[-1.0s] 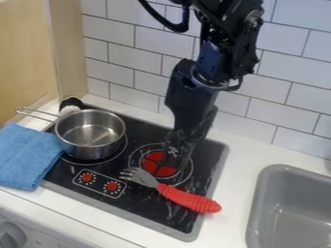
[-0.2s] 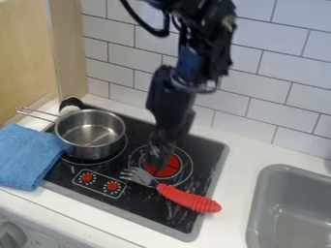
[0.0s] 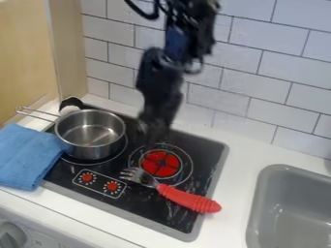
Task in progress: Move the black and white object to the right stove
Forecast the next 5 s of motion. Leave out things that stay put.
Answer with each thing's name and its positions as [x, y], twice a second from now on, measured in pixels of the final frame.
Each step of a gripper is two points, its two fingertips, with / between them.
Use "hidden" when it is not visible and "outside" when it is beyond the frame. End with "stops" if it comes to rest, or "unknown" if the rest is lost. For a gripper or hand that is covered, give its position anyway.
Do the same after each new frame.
black and white sushi roll: [71, 109] [71, 109] [71, 109] [71, 109] [71, 109] [71, 109] [71, 109] [72, 107] [73, 96] [84, 82] [125, 92]
black robot gripper: [144, 143]/[162, 129] [112, 106]/[137, 94] [74, 88]/[106, 82] [51, 77]/[88, 78] [57, 93]/[94, 94] [57, 105]/[92, 102] [57, 113]/[87, 110] [58, 114]/[84, 111] [59, 105]/[84, 101] [69, 92]/[96, 87] [111, 103]/[138, 98]

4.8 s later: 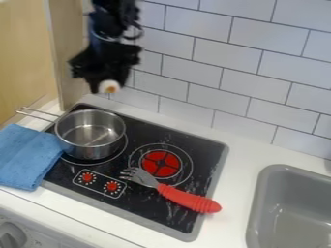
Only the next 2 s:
black and white sushi roll: [109, 82] [150, 107] [179, 133] [186, 144] [186, 144]
black robot gripper: [95, 93]/[122, 88] [136, 117]/[163, 113] [165, 142]/[192, 139] [169, 154]/[201, 152] [168, 148]/[204, 147]

